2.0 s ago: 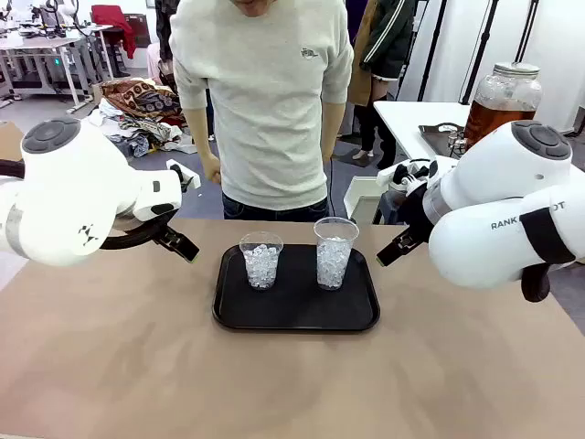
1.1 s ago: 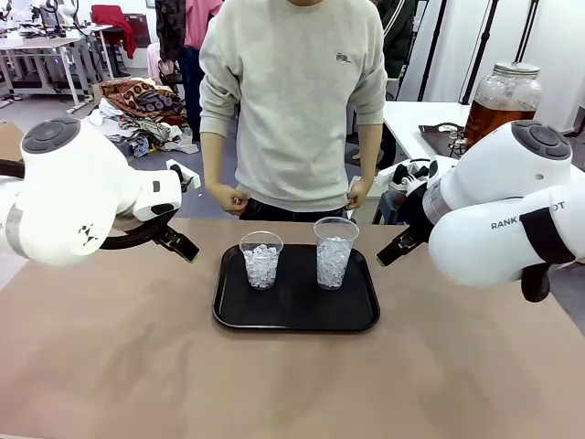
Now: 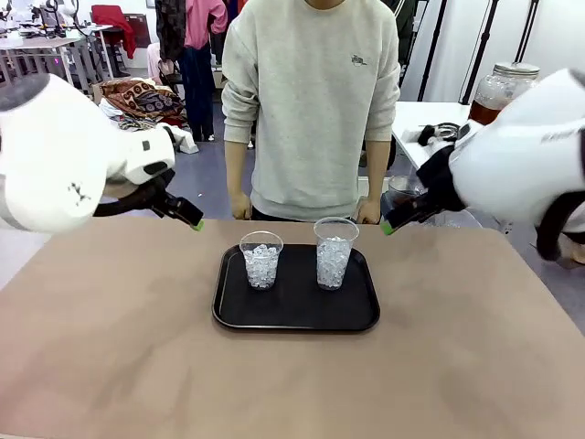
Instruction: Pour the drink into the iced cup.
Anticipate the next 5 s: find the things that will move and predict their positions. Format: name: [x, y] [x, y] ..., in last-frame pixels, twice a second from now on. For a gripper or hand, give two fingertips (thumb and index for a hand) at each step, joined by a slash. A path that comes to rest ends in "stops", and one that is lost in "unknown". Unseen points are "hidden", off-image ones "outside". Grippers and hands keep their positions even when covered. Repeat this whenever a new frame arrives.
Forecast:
hand on the left: [249, 218]/[242, 221] [253, 219]/[248, 223] [257, 219]/[251, 224] [259, 206]/[253, 212] outside outside outside [245, 218]/[239, 223] [255, 218]/[249, 224] [276, 207]/[278, 219] [298, 196]/[306, 215]
robot's left gripper: [199, 226]/[166, 212] [186, 207]/[155, 208] [182, 208]/[152, 211] [180, 203]/[149, 211] [176, 190]/[151, 216] [169, 191]/[153, 225] [168, 205]/[156, 239] stops
robot's right gripper: [417, 220]/[385, 229] [430, 210]/[404, 202] [433, 215]/[407, 206] [436, 220]/[409, 202] [441, 215]/[422, 179] [444, 221]/[433, 178] [444, 233]/[437, 190] stops

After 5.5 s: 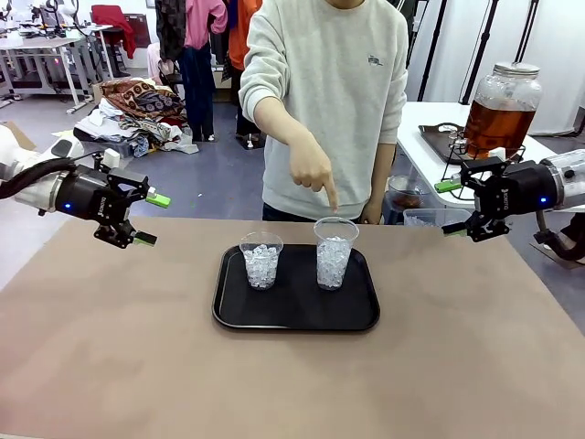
hand on the left: [319, 186]/[335, 210] [322, 187]/[335, 215] [324, 189]/[336, 217] [324, 188]/[336, 216] [323, 186]/[335, 214] [322, 185]/[335, 213] [324, 184]/[336, 212] [324, 184]/[336, 211] [324, 184]/[336, 211] [325, 185]/[337, 211] [315, 180]/[325, 201]
robot's right gripper: [443, 232]/[436, 191] [443, 232]/[436, 191] [443, 232]/[436, 191] [437, 228]/[433, 192] [430, 224]/[434, 207] [431, 227]/[436, 211] [419, 221]/[426, 215] [396, 230]/[406, 244] [393, 235]/[404, 250] [390, 232]/[399, 251] [375, 234]/[380, 260]

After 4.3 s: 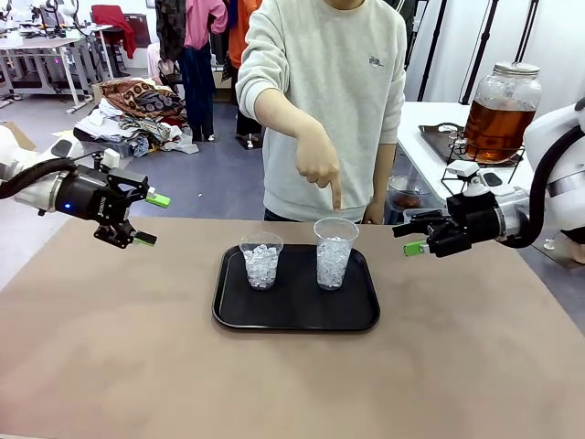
hand on the left: [325, 184]/[337, 211] [324, 186]/[336, 211] [300, 172]/[308, 186] [275, 170]/[279, 175] [258, 203]/[253, 211] [261, 210]/[258, 216] stops
robot's right gripper: [393, 235]/[404, 251] [380, 231]/[386, 255] [370, 237]/[375, 264] [370, 238]/[376, 264] [366, 240]/[371, 265] [354, 243]/[359, 267] [347, 246]/[353, 270] [341, 245]/[346, 270] [330, 246]/[335, 271] [324, 245]/[326, 269] [319, 246]/[321, 268]

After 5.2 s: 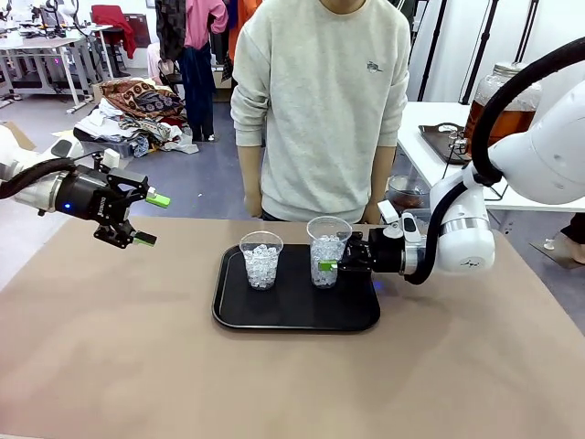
tall clear plastic cup with ice: [327, 251] [329, 243] [339, 220] [345, 200] stops
hand on the right: [363, 219]/[368, 225] [363, 219]/[368, 225] [364, 217]/[368, 224] [365, 207]/[368, 215] [350, 179]/[356, 190] [326, 157]/[344, 169] [323, 168]/[361, 181] [323, 173]/[366, 186] stops
robot's right gripper: [317, 247]/[318, 265] [316, 246]/[317, 260] [330, 212]/[333, 223] [333, 194]/[337, 204] stops

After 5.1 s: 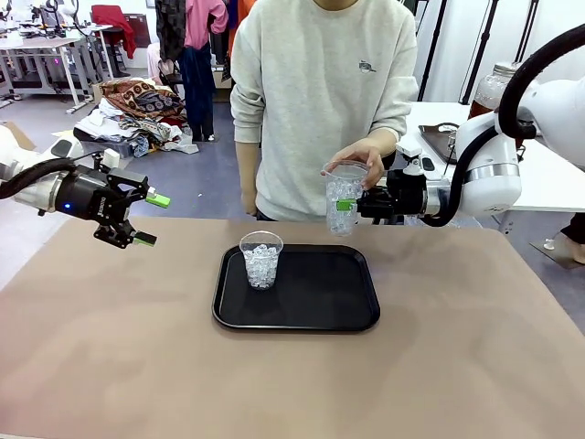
tall clear plastic cup with ice: [345, 197] [346, 195] [344, 190] [348, 187] [350, 185] [349, 181] [352, 166] [376, 154] [409, 161] [430, 169] [433, 168]
hand on the left: [256, 210]/[251, 216] [253, 210]/[249, 216] [253, 210]/[249, 216] [254, 210]/[250, 216] [255, 211]/[250, 217] [256, 210]/[250, 217] [298, 189]/[295, 199] [391, 146]/[394, 155] [426, 145]/[434, 145] [460, 134]/[464, 125] [460, 133]/[465, 126]
hand on the right: [323, 172]/[366, 187] [323, 171]/[365, 185] [322, 167]/[364, 179] [325, 163]/[367, 175] [327, 161]/[369, 173] [329, 155]/[368, 169] [336, 140]/[369, 155] [365, 128]/[391, 141] [398, 139]/[416, 149] [430, 162]/[432, 152] [431, 160]/[436, 151]
robot's right gripper: [333, 194]/[337, 204] [335, 194]/[340, 207] [352, 202]/[359, 217] [375, 215]/[383, 233] [387, 219]/[395, 238] stops

